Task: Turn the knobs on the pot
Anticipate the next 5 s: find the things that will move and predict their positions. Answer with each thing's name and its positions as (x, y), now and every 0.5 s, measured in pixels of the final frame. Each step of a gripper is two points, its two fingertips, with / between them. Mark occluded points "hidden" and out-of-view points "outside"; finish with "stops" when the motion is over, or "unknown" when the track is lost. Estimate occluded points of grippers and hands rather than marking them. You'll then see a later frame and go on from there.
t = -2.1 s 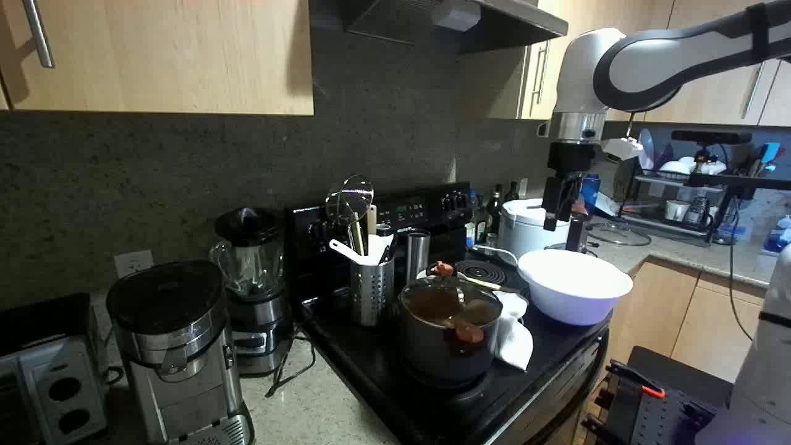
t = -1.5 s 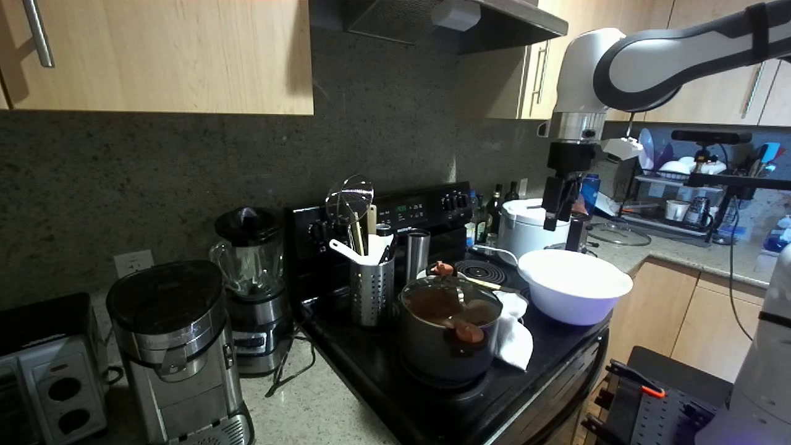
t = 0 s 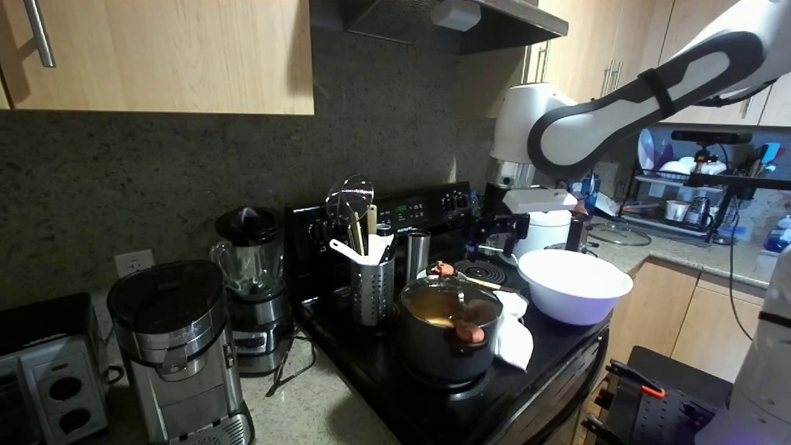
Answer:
red-orange lid knob: (467, 331) (467, 331) (467, 331) (467, 331) (471, 331) (473, 331) (474, 332) (475, 334) (477, 336) (478, 338) (481, 341)
gripper: (505, 255)/(474, 259) (475, 259)/(441, 259) (464, 260)/(432, 259) (453, 265)/(423, 265) (443, 265)/(431, 265) (441, 265)/(435, 264) stops

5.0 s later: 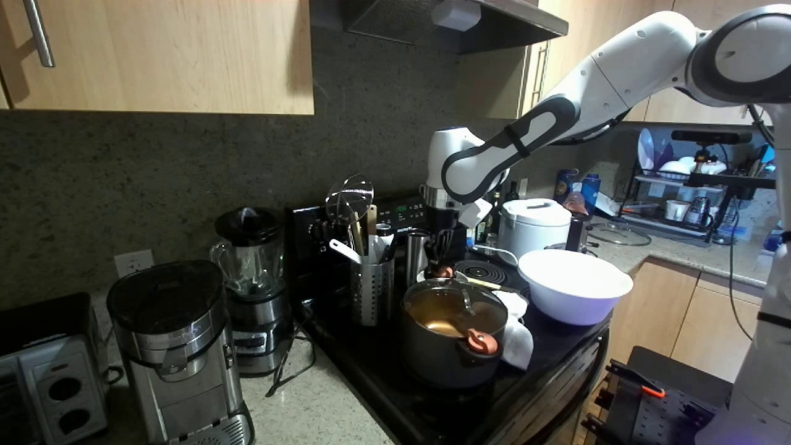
gripper: (438, 267)/(436, 270) (437, 268)/(434, 271) (437, 255)/(426, 263) (452, 238)/(433, 249) (484, 251)/(455, 264) (510, 297)/(471, 309) (506, 320)/(467, 329) (505, 328)/(468, 336) (496, 336)/(477, 341) (487, 339)/(480, 341) (487, 339)/(479, 340)

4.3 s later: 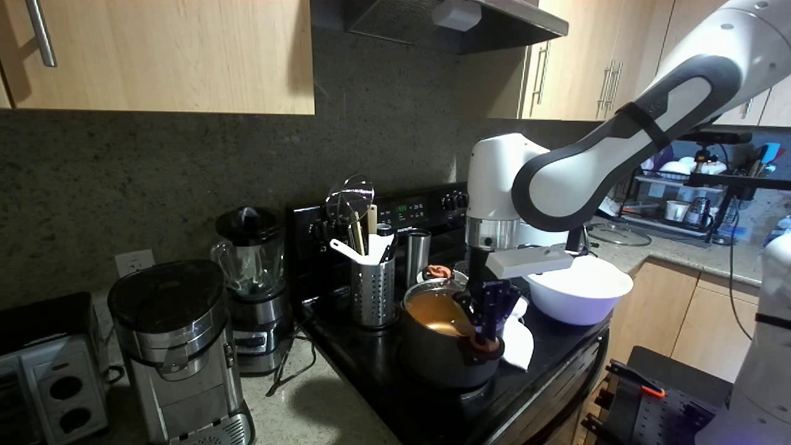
red-orange lid knob: (484, 340) (484, 339) (484, 339) (484, 338) (483, 336) (478, 333) (472, 330) stops
gripper: (488, 339)/(480, 341) (487, 339)/(480, 341) (485, 339)/(477, 339) (485, 337)/(476, 337) (483, 337)/(474, 335) (479, 336)/(470, 334) (469, 328)/(461, 325) stops

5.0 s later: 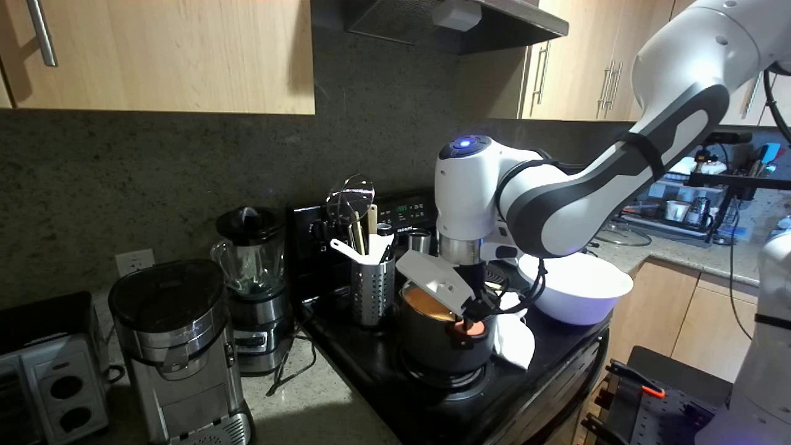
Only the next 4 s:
red-orange lid knob: (468, 325) (472, 320) (476, 316) (478, 312) stops
gripper: (466, 326)/(460, 321) (467, 321)/(461, 316) (477, 298)/(473, 293) (465, 338)/(445, 322) (460, 314)/(421, 294) (469, 280)/(426, 273) (482, 260)/(443, 261) (486, 260)/(449, 264) (482, 255)/(445, 258)

